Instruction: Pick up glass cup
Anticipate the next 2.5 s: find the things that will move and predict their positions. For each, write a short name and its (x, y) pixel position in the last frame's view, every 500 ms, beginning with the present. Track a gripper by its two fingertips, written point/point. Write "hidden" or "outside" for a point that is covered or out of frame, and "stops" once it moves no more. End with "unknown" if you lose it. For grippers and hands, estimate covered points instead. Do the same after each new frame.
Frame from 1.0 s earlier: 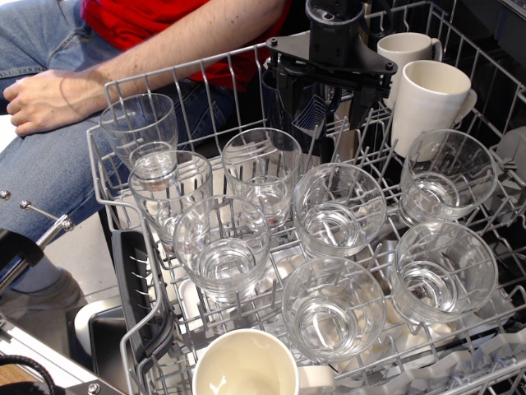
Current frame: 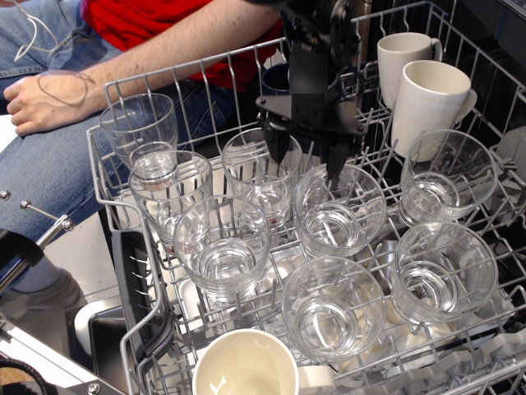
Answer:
clear glass cup: (339, 212) (339, 212) (339, 212) (345, 210) (342, 208) (343, 177)
black robot gripper: (278, 164)/(332, 179) (288, 187)/(339, 204) (288, 194)/(334, 209) (299, 198)/(319, 204) (292, 197)/(310, 198) (289, 164)/(305, 164)

